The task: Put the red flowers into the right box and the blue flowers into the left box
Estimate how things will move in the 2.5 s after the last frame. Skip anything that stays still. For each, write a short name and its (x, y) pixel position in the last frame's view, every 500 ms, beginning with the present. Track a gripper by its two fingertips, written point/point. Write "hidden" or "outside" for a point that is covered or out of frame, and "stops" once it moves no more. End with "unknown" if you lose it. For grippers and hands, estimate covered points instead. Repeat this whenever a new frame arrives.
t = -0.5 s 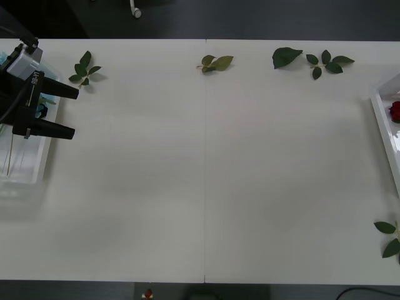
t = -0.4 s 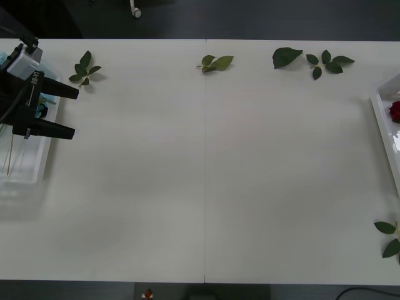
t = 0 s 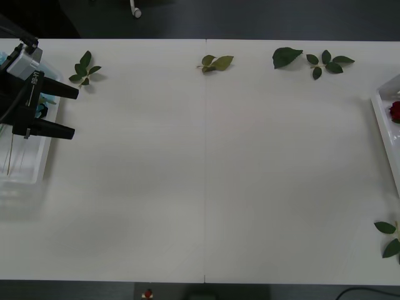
robot's right gripper: outside outside outside (351, 116)/(373, 104) (280, 97)/(284, 82) (231, 102)/(233, 79)

